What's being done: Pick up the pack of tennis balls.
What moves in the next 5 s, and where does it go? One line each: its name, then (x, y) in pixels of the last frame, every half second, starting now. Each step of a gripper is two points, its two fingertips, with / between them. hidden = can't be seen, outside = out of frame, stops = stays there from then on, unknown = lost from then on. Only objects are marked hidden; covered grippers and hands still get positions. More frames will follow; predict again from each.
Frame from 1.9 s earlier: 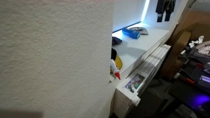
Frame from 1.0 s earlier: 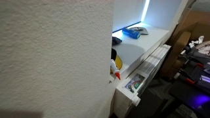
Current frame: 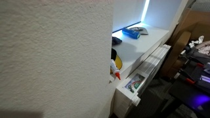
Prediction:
gripper: outside (165, 11)/(154, 15) (156, 15)/(149, 17) (158, 13)/(155, 15) (153, 18)/(154, 18) (152, 23)/(154, 23) (150, 21)/(153, 22) (146, 8)/(145, 13) (149, 8)/(145, 11) (152, 10)/(147, 11) (145, 4)/(139, 6)

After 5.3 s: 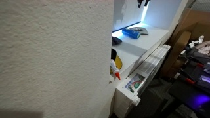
gripper: (145, 6)/(139, 7) (146, 24)/(143, 26) (144, 24)/(140, 26) (138, 30)/(133, 31) (136, 29)/(131, 31) (135, 30)/(130, 32) (135, 31)/(130, 32) (135, 31)/(130, 33) (136, 32)/(130, 33) (135, 32)/(131, 33) (134, 31)/(130, 32)

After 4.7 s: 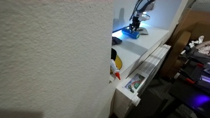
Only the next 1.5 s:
blue tennis ball can: (131, 33) (129, 32) (138, 31) (147, 29)
grey cap: (139, 31) (139, 31) (144, 31) (151, 31)
gripper: (135, 32)/(131, 33) (133, 31)/(129, 31) (137, 25)/(133, 26) (150, 13)/(145, 13)

